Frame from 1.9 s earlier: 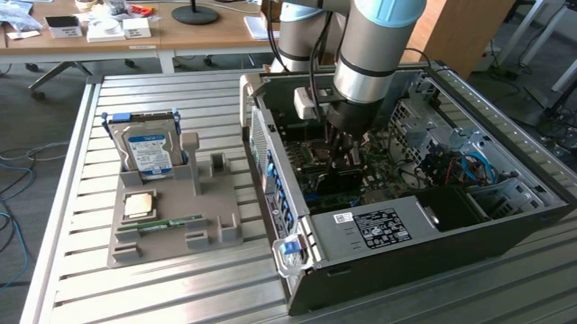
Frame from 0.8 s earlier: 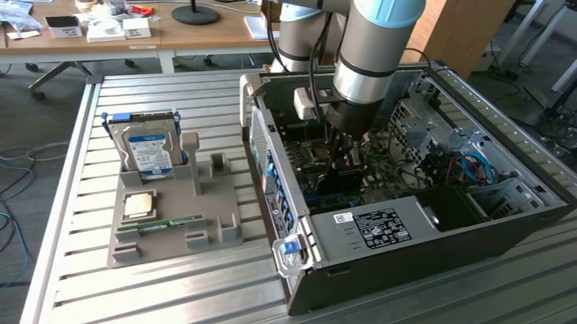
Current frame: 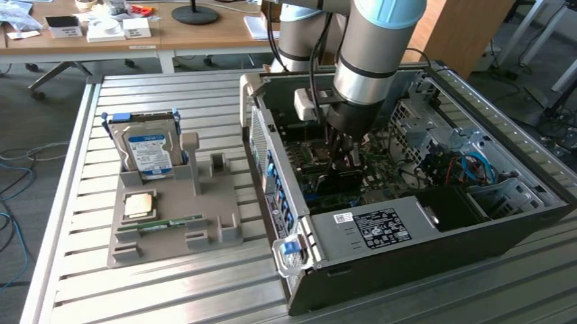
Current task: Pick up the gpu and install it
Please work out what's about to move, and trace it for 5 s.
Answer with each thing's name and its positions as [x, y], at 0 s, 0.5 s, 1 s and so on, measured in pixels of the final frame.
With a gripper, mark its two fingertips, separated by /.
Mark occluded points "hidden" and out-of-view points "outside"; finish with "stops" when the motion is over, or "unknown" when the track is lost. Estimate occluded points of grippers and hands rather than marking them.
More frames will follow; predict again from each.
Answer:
metal CPU socket lever: [336, 171] [336, 170] [336, 169] [336, 168] [336, 167] [336, 165] [336, 162] [336, 160] stops
gripper: [333, 171]/[333, 171] [332, 171]/[332, 171] [332, 171]/[332, 171] [333, 169]/[333, 170] [334, 166]/[334, 167] [335, 163]/[335, 163] [337, 159]/[337, 159] [339, 154]/[339, 154] [340, 149]/[340, 150] stops

